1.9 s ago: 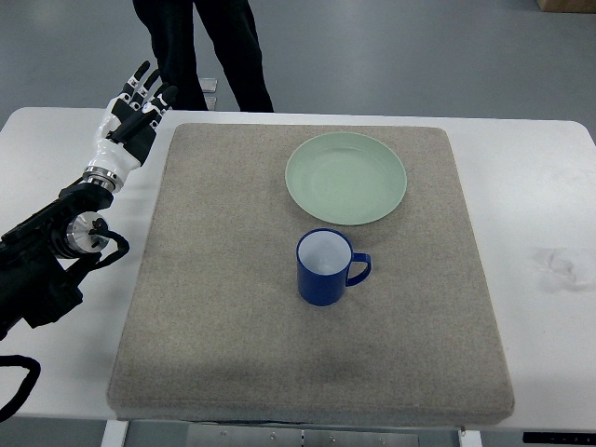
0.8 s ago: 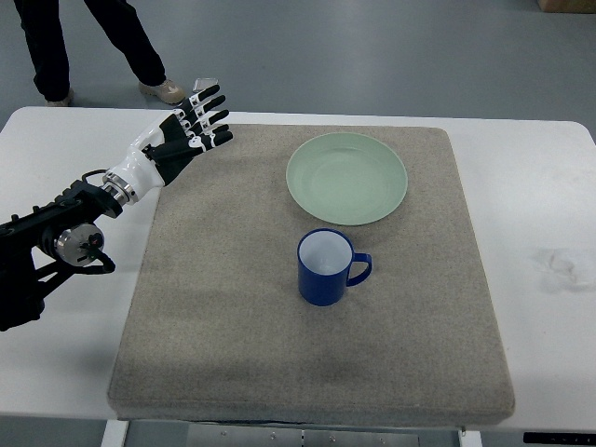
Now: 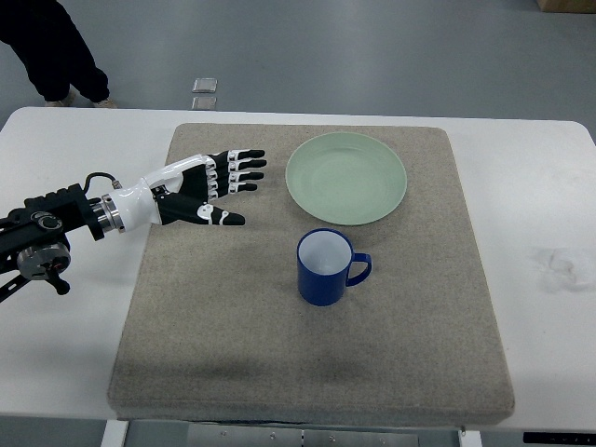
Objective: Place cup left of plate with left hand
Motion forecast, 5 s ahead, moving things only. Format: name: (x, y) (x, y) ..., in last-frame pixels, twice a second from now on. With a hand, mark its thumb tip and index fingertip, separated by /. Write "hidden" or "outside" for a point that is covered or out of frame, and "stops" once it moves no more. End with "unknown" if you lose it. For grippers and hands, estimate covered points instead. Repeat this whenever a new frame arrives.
blue mug with white interior: (329, 266) (329, 266) (329, 266) (329, 266) (329, 266) (329, 266) (329, 266) (329, 266) (329, 269) (329, 274) (316, 251)
black and white robot hand: (244, 221)/(264, 153) (250, 262)/(288, 190) (258, 275)/(299, 205) (277, 278)/(316, 208) (296, 281)/(334, 212) (308, 286)/(346, 218) (314, 291)/(354, 224) (318, 291)/(356, 225) (322, 293)/(360, 234) (326, 292)/(360, 245) (316, 266)/(345, 222)

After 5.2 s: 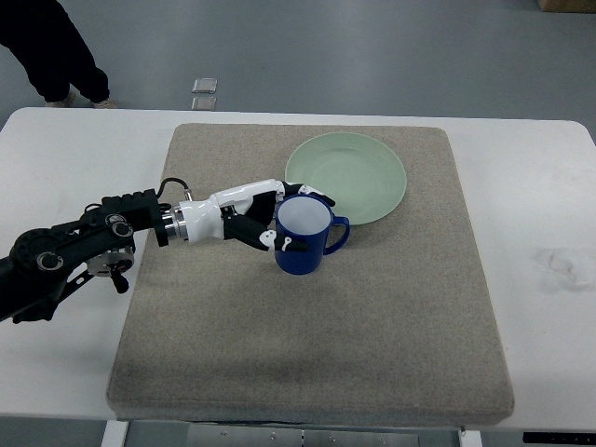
blue mug with white interior: (307, 234) (237, 177) (211, 167) (209, 169) (214, 172) stops
black and white robot hand: (307, 248)/(334, 203) (242, 184)/(259, 140) (220, 169)/(227, 128) (219, 172)/(224, 131) (227, 177)/(230, 135) (231, 185)/(229, 132) (230, 189)/(222, 121) (220, 178)/(209, 111) (200, 155)/(186, 88) (187, 124)/(165, 66) (189, 104)/(159, 66)

